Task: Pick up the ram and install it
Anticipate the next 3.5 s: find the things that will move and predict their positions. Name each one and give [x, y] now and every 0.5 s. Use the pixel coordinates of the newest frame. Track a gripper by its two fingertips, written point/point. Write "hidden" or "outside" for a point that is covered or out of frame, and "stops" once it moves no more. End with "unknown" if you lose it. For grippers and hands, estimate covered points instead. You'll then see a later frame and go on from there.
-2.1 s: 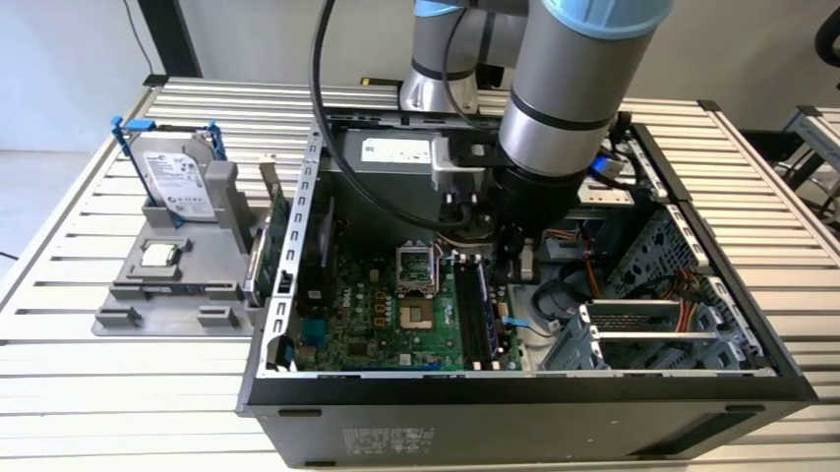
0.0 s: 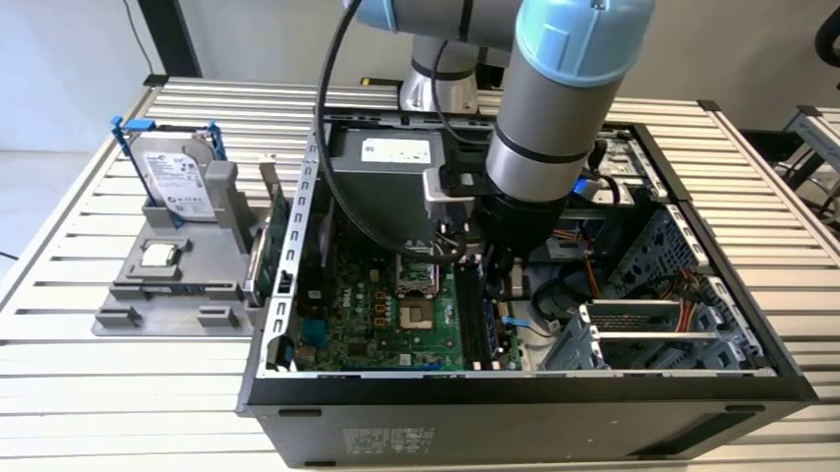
gripper: [488, 293]/[488, 293] [486, 296]/[486, 296] [486, 296]/[486, 296] [490, 286]/[490, 286] [494, 274]/[494, 274] [498, 262]/[498, 262] [503, 249]/[503, 249] [506, 241]/[506, 241]

